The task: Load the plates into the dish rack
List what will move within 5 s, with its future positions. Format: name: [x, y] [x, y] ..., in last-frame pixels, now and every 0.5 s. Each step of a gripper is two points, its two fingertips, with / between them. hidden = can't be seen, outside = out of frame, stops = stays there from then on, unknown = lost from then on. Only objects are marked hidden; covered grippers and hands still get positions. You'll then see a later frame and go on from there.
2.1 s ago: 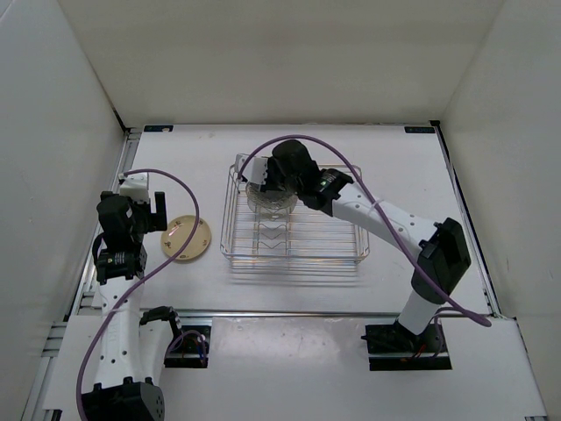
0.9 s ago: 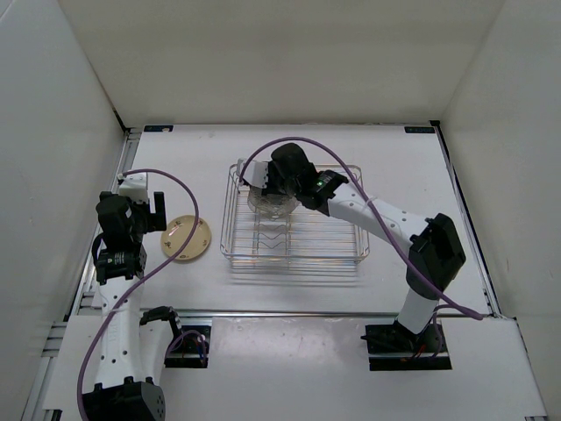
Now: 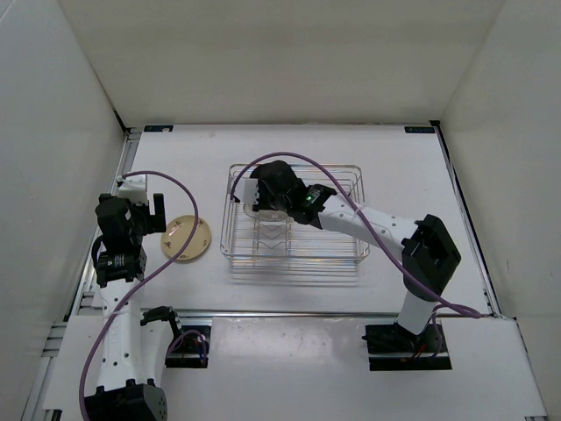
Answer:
robot's left gripper: [123, 210]/[157, 210] [123, 210]/[157, 210] [125, 212]/[158, 212] [128, 216]/[159, 216] [136, 237]/[161, 234] [148, 244]/[166, 240] [154, 243]/[167, 240] [158, 240]/[169, 237] [160, 240]/[169, 238] [162, 242]/[171, 240] [165, 242]/[170, 240]
robot's right gripper: [266, 191]/[266, 191] [268, 198]/[268, 198] [268, 210]/[270, 198] [280, 197]/[283, 174] [384, 125]/[410, 104] [396, 166]/[423, 153] [399, 171]/[426, 160] stops

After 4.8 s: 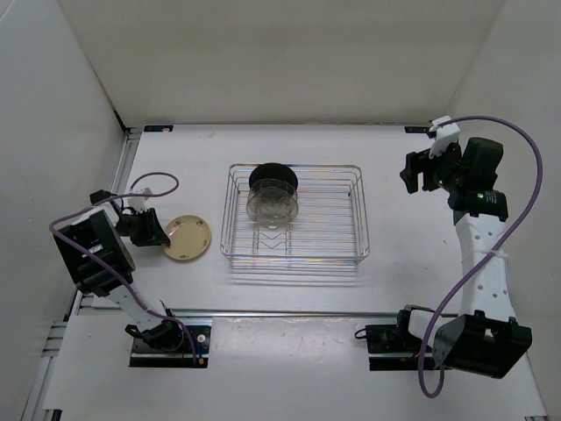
beige patterned plate: [186, 238] [192, 241] [179, 216] [160, 158] [233, 187] [258, 192] [269, 203] [273, 207] [273, 208] stops
robot's left gripper: [163, 242]/[170, 240] [169, 241]/[170, 240] [167, 238]/[168, 238] [132, 129]/[133, 129] [227, 167]/[227, 168] [250, 159]/[250, 160] [264, 169]/[264, 169] [269, 177]/[269, 177] [273, 184]/[273, 185] [275, 189]/[275, 190] [277, 189]/[277, 190]
robot's right gripper: [401, 173]/[427, 163] [402, 172]/[429, 162] [400, 178]/[426, 168] [394, 197]/[418, 188] [394, 200]/[418, 191] stops

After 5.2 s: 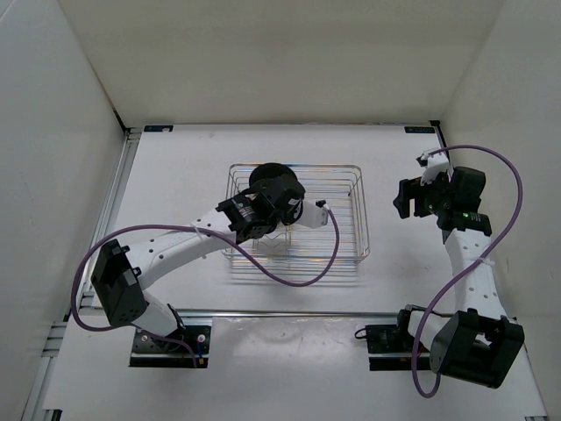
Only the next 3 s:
robot's left gripper: [276, 194]/[276, 195] [275, 205]/[275, 206] [280, 214]/[280, 215] [279, 216]/[279, 217] [278, 210]/[277, 227] [247, 151]/[256, 177] [153, 194]/[184, 204]

